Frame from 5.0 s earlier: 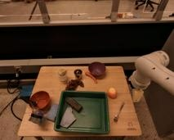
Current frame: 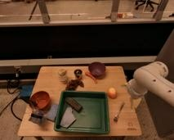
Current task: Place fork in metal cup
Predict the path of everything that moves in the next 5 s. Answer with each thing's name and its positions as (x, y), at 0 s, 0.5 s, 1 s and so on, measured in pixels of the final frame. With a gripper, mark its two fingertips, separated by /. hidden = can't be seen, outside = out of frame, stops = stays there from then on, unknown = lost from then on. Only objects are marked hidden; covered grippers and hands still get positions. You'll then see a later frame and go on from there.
robot's right gripper: (131, 108)/(121, 87) (131, 108)/(120, 88) (131, 109)/(120, 89) (131, 110)/(120, 91) (131, 111)/(119, 92) (131, 113)/(119, 94) (130, 116)/(118, 97) (129, 118)/(117, 100) (128, 119)/(116, 102) (126, 120)/(115, 104) (122, 117)/(117, 109)

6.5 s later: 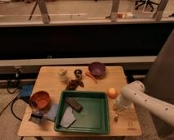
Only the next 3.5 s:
metal fork: (119, 113) (123, 118) (128, 124) stops
robot's right gripper: (123, 119)/(109, 105) (124, 120)/(109, 106) (125, 117)/(110, 103) (125, 117)/(110, 103) (126, 119)/(111, 104) (129, 120)/(113, 105) (133, 122)/(116, 108) (128, 123)/(117, 114)

